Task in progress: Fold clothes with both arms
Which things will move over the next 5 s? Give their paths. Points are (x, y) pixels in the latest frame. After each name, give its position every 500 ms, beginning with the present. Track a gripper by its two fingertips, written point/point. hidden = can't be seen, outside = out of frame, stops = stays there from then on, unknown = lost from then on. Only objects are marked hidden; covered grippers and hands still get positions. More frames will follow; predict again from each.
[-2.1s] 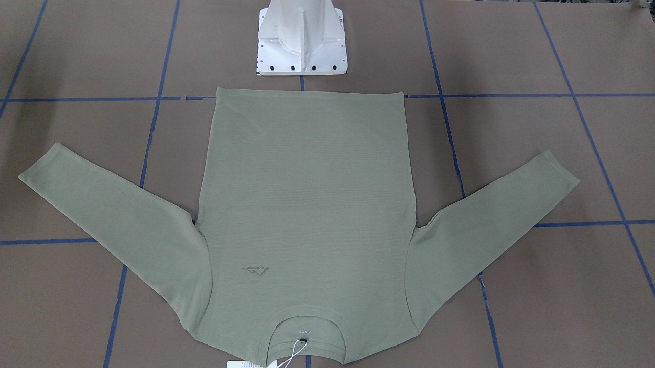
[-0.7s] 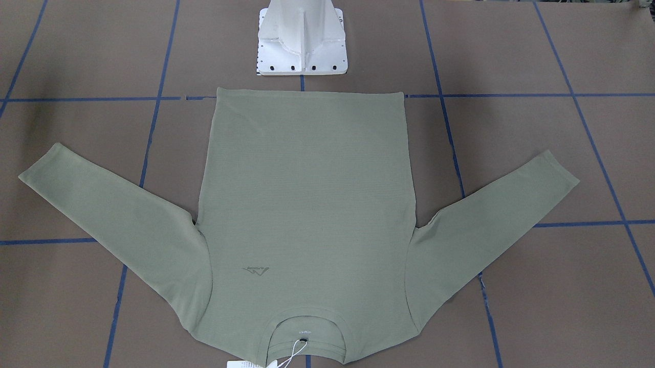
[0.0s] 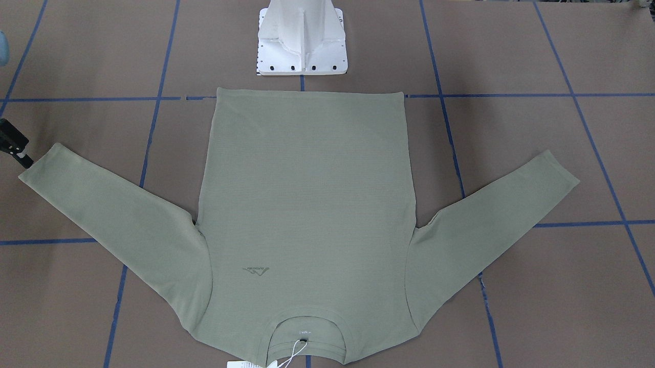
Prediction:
green long-sleeved shirt: (305, 225) (305, 225) (305, 225) (305, 225) (305, 225) (305, 225) (306, 225) (308, 225) (310, 226) (315, 226) (325, 228)
robot's right gripper: (30, 166)/outside (28, 177)/outside (39, 176)/(9, 181) (46, 177)/(17, 181) (47, 177)/(20, 181) (44, 178)/(27, 181) (37, 177)/(35, 177) (42, 174)/(42, 174) (58, 166)/(57, 166) (122, 187)/(121, 187) (262, 194)/(261, 193)

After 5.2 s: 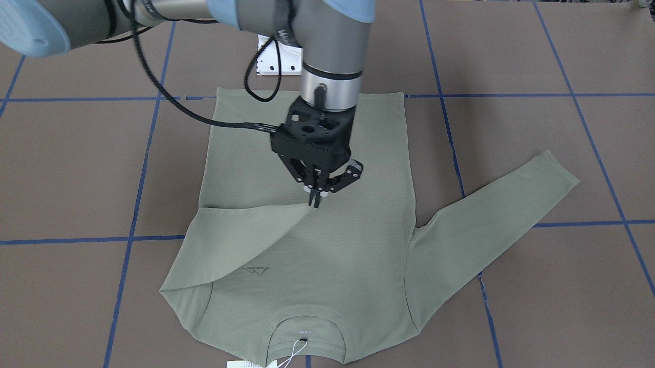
robot's left gripper: outside outside outside outside outside (635, 167)/(591, 152) (583, 162)/(546, 149) (571, 165)/(536, 153) (558, 164)/(531, 154) (554, 164)/(535, 157) (553, 163)/(538, 157)
robot's right gripper: (310, 205)/(309, 205) (371, 223)/(370, 223) (392, 224)/(389, 224) (413, 228)/(382, 222) (391, 233)/(344, 224) (275, 216)/(224, 217) (130, 186)/(76, 195) (66, 165)/(11, 177) stops

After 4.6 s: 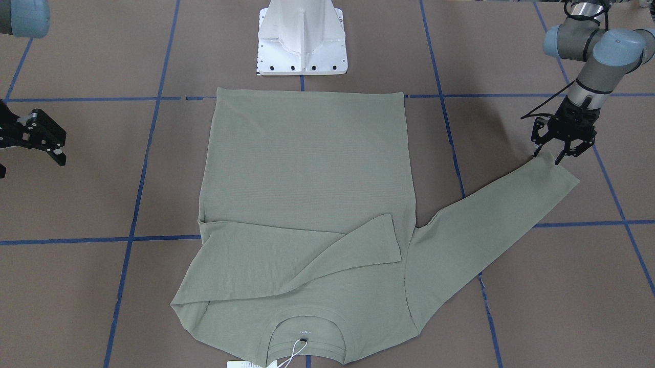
green long-sleeved shirt: (331, 228) (330, 229) (329, 229) (326, 230) (316, 230) (310, 229) stops
robot's left gripper: (555, 164)/(535, 157) (550, 162)/(541, 158) (543, 162)/(543, 162) (535, 198)/(534, 198) (477, 236)/(476, 236) (348, 256)/(347, 256) (258, 217)/(257, 216) (239, 200)/(233, 196) (269, 197)/(232, 175) (351, 190)/(311, 170) (450, 185)/(411, 162)
robot's right gripper: (63, 163)/(8, 174) (64, 163)/(8, 174) (63, 163)/(8, 174) (51, 162)/outside (41, 162)/outside (39, 162)/outside (36, 161)/outside (36, 162)/outside (48, 165)/outside (129, 178)/(79, 195) (219, 212)/(172, 221)

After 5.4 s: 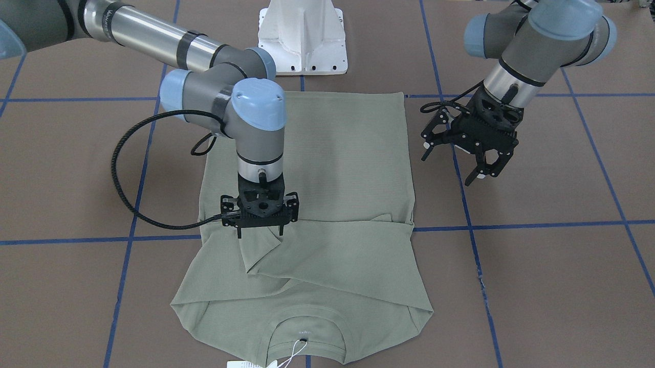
robot's right gripper: (278, 232)/(239, 235) (290, 241)/(259, 241) (290, 246)/(264, 247) (287, 246)/(271, 247) (284, 247)/(271, 247) (279, 247)/(272, 247) (271, 244)/(270, 244) (235, 259)/(235, 259) (208, 272)/(208, 273) (215, 271)/(199, 276) (234, 241)/(191, 250)

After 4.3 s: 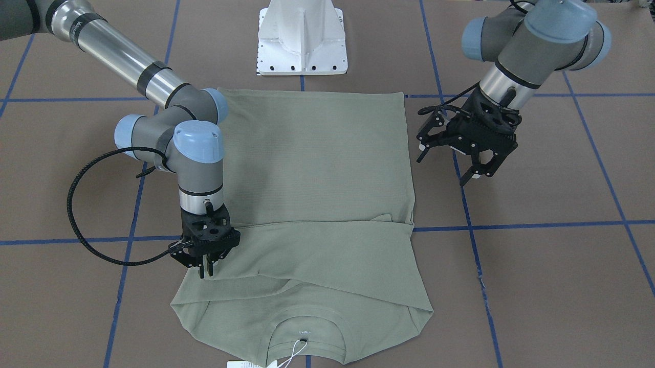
robot's left gripper: (459, 183)/(420, 162) (457, 182)/(418, 160) (452, 162)/(414, 147) (441, 122)/(408, 111) (412, 99)/(389, 95) (405, 96)/(387, 96) (406, 98)/(389, 98) (399, 99)/(392, 99) (395, 97)/(394, 97) (389, 89)/(388, 89) (387, 88)/(386, 87)
robot's right gripper: (207, 275)/(204, 276) (229, 255)/(192, 266) (237, 189)/(196, 192) (240, 114)/(206, 113) (245, 83)/(215, 83) (245, 82)/(216, 82) (246, 81)/(216, 82) (246, 81)/(217, 81) (244, 86)/(215, 85) (236, 89)/(209, 85) (232, 96)/(207, 93)

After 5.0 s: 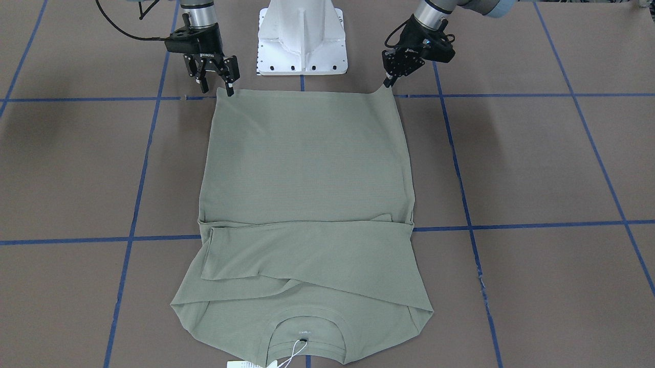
green long-sleeved shirt: (306, 228) (306, 228) (306, 228) (304, 213) (300, 181) (301, 154) (306, 167) (311, 197) stops
robot's left gripper: (387, 88)/(386, 87) (388, 88)/(387, 88) (388, 88)/(387, 88) (387, 86)/(386, 86) (383, 30)/(383, 29) outside (403, 49)/(402, 48) (430, 93)/(429, 93) (423, 143)/(422, 143) (426, 197)/(425, 197) (435, 221)/(434, 221)
robot's right gripper: (232, 96)/(207, 93) (233, 94)/(211, 91) (230, 95)/(217, 93) (225, 91)/(224, 91) (206, 43)/(205, 43) (193, 16)/(192, 16) (213, 72)/(212, 72) (211, 151)/(210, 151) (212, 174)/(211, 173) (217, 211)/(216, 211) (203, 245)/(202, 245)

